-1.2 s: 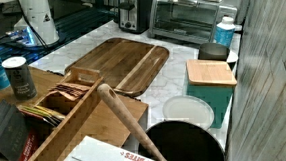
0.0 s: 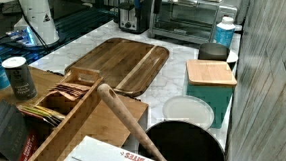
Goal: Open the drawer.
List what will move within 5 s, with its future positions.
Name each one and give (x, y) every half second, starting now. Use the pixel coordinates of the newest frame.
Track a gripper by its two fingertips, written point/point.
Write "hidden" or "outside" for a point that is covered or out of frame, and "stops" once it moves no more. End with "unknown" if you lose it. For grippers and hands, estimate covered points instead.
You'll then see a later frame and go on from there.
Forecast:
wooden drawer with black handle: (71, 109) (71, 109) (71, 109) (71, 109) (71, 109) (71, 109) (71, 109) (73, 107) (74, 106) (83, 98) (95, 85)
black robot gripper: (137, 13)/(156, 13) (116, 36)/(138, 33) (95, 59)/(119, 53) (93, 70)/(117, 62) (97, 76)/(119, 68) (92, 84)/(114, 77) (87, 93)/(109, 87) (89, 89)/(111, 83) (92, 86)/(114, 79) (99, 78)/(119, 72) (109, 68)/(126, 62)

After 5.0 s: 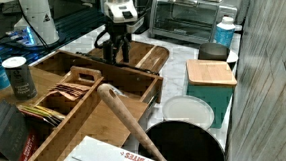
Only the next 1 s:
wooden drawer with black handle: (95, 85) (103, 79) (107, 75)
black robot gripper: (109, 68)/(126, 62) (116, 63)/(132, 57) (121, 60)/(136, 55)

